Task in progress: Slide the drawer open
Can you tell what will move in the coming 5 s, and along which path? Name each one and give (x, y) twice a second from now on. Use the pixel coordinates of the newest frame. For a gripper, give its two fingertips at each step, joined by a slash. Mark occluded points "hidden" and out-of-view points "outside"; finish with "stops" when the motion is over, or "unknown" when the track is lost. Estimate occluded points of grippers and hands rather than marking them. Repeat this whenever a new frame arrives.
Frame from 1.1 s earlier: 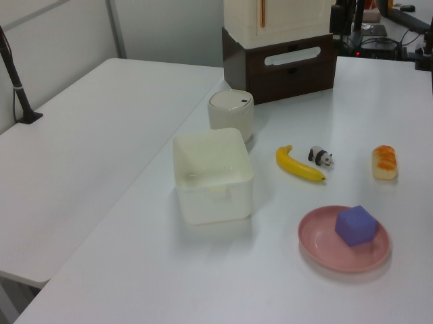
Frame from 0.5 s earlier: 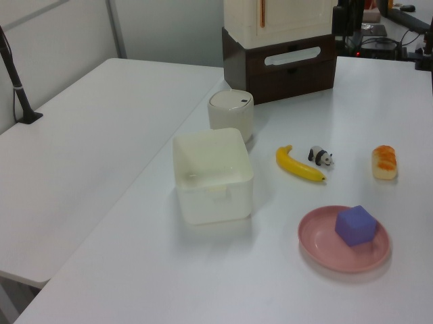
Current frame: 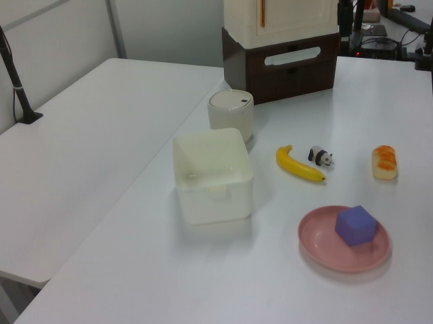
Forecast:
gripper: (343, 35)/(343, 48) (321, 41)/(328, 54) (310, 46)/(317, 62) (303, 49)/(310, 69) (297, 55)/(304, 74) (294, 50)/(301, 69) (296, 54)/(301, 66) (294, 58)/(296, 62) (294, 59)/(296, 62) (296, 60)/(297, 64) (301, 65)/(302, 68)

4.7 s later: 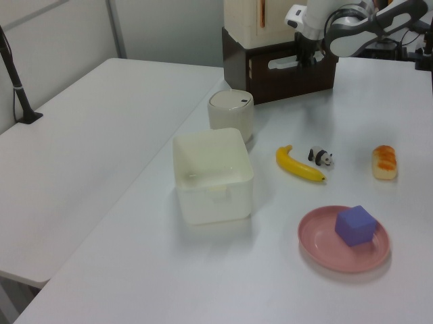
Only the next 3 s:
brown drawer with white handle: (292, 57) (295, 60) (298, 62) stops
gripper: (298, 63)/(300, 66) (303, 66)/(304, 70) (305, 69)/(306, 72) (298, 63)/(304, 77) (296, 64)/(303, 85) (311, 53)/(307, 69) (324, 45)/(314, 59)

